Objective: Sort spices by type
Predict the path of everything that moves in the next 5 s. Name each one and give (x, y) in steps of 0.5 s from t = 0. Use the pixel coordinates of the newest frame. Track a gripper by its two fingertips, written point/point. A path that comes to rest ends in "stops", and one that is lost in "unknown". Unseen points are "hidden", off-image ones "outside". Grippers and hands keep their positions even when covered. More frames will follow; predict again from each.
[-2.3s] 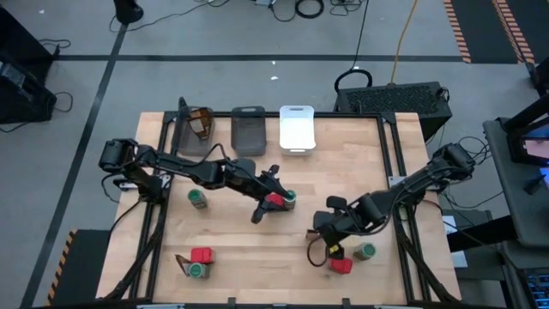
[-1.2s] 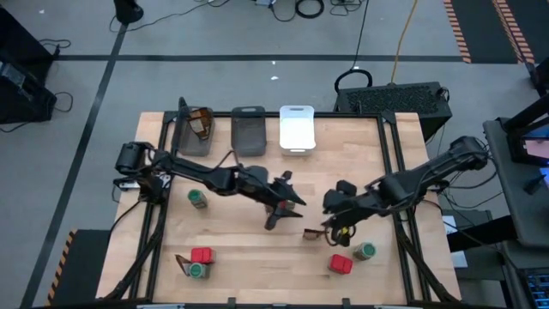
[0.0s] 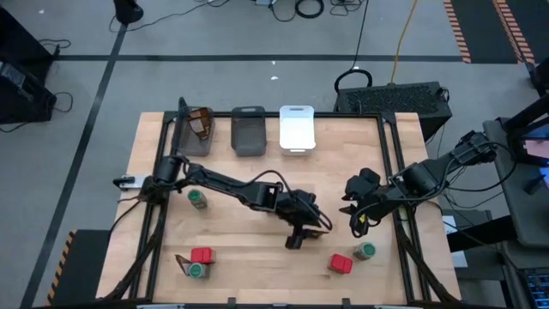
brown spice packet: (315, 234) (316, 233) (317, 231) (298, 203) (266, 156) (204, 122) (202, 125) stops
robot's left gripper: (321, 227)/(318, 238) (318, 225)/(315, 236) (315, 230)/(315, 233) (314, 212)/(314, 212) (272, 149)/(272, 149) (209, 117)/(209, 117) (202, 123)/(202, 123) (199, 123)/(199, 123) (199, 126)/(199, 126) stops

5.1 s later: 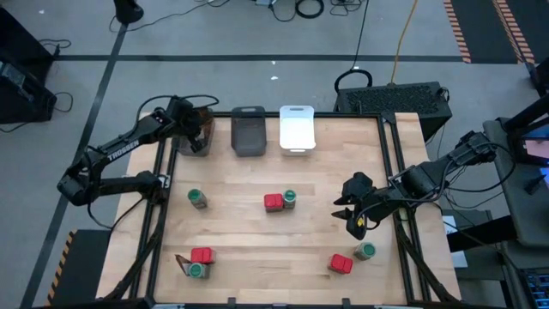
robot's left gripper: (201, 128)/(202, 129) (197, 125)/(202, 131) (196, 127)/(203, 132) (198, 130)/(199, 132) (200, 130)/(200, 130) (199, 130)/(199, 130) (197, 127)/(198, 132) (196, 123)/(199, 132) (189, 113)/(197, 127) (202, 152)/(202, 167) (207, 211)/(199, 228)
robot's right gripper: (332, 214)/(334, 205) (332, 214)/(334, 204) (331, 211)/(333, 201) (331, 211)/(333, 201) (331, 211)/(333, 201) (331, 211)/(333, 201) (331, 210)/(333, 201) (331, 210)/(333, 201) (331, 209)/(332, 199) (328, 201)/(330, 190) (327, 194)/(328, 184)

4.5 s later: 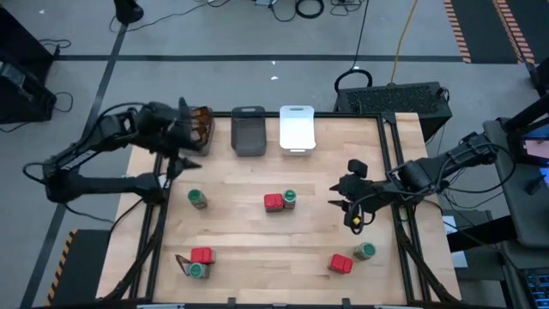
robot's left gripper: (202, 152)/(202, 167) (207, 211)/(199, 228) (186, 247)/(173, 264) (172, 248)/(185, 260) (166, 259)/(185, 261) (170, 262)/(189, 265) (175, 262)/(191, 264) (177, 261)/(186, 263) (179, 261)/(186, 263) (179, 262)/(184, 264) (174, 250)/(174, 250)

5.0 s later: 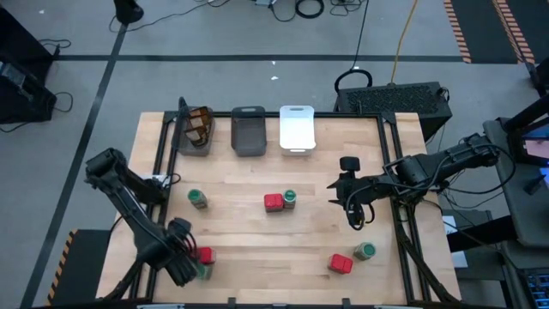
brown spice packet: hidden hidden (208, 147) (200, 133) (199, 135) (199, 138) stops
robot's left gripper: (174, 250)/(174, 250) (184, 220)/(185, 220) (198, 148)/(198, 148) (191, 120)/(191, 120) (190, 127)/(190, 127) (189, 134)/(189, 134) (191, 138)/(191, 138) (196, 141)/(196, 141) (198, 138)/(198, 139) (196, 137)/(197, 143) (197, 128)/(200, 140)

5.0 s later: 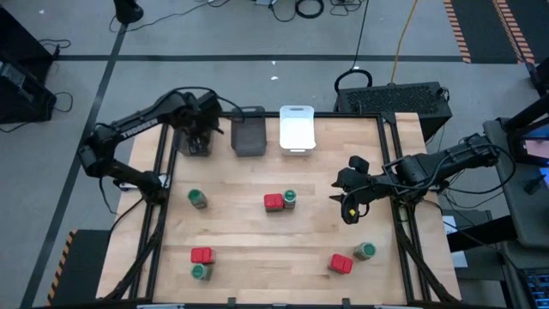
green-lidded spice jar: (197, 199) (197, 199) (197, 199) (197, 199) (197, 199) (197, 199) (197, 199) (206, 198) (226, 179) (247, 148) (255, 120)
robot's left gripper: (197, 128)/(200, 140) (209, 162)/(212, 174) (200, 180)/(204, 194) (194, 187)/(197, 202) (195, 188)/(197, 202) (196, 190)/(198, 204) (198, 193)/(199, 205) (204, 192)/(206, 203) (223, 176)/(224, 189) (242, 140)/(247, 150) (249, 111)/(257, 118)
robot's right gripper: (330, 197)/(332, 187) (330, 197)/(332, 187) (330, 197)/(332, 187) (330, 197)/(332, 187) (330, 196)/(332, 187) (330, 195)/(332, 185) (330, 195)/(332, 185) (328, 194)/(331, 184) (308, 182)/(311, 172) (292, 168)/(295, 161) (294, 132)/(294, 132)

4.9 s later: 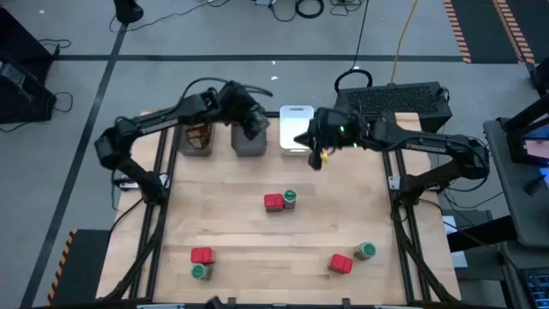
green-lidded spice jar: (256, 121) (248, 116) (241, 112) (237, 116) (234, 121) stops
robot's left gripper: (251, 113)/(258, 121) (246, 108)/(252, 116) (238, 102)/(243, 111) (235, 106)/(238, 115) (234, 111)/(237, 120) (232, 110)/(235, 120) (233, 108)/(236, 122) (231, 103)/(234, 119) (232, 106)/(236, 123) (236, 131)/(239, 148) (242, 170)/(247, 186)
robot's right gripper: (294, 140)/(294, 139) (288, 134)/(288, 134) (283, 131)/(283, 131) (282, 133)/(282, 133) (282, 137)/(282, 137) (283, 138)/(283, 138) (283, 138)/(283, 138) (284, 140)/(284, 140) (283, 138)/(283, 138) (281, 136)/(281, 136) (279, 160)/(279, 160)

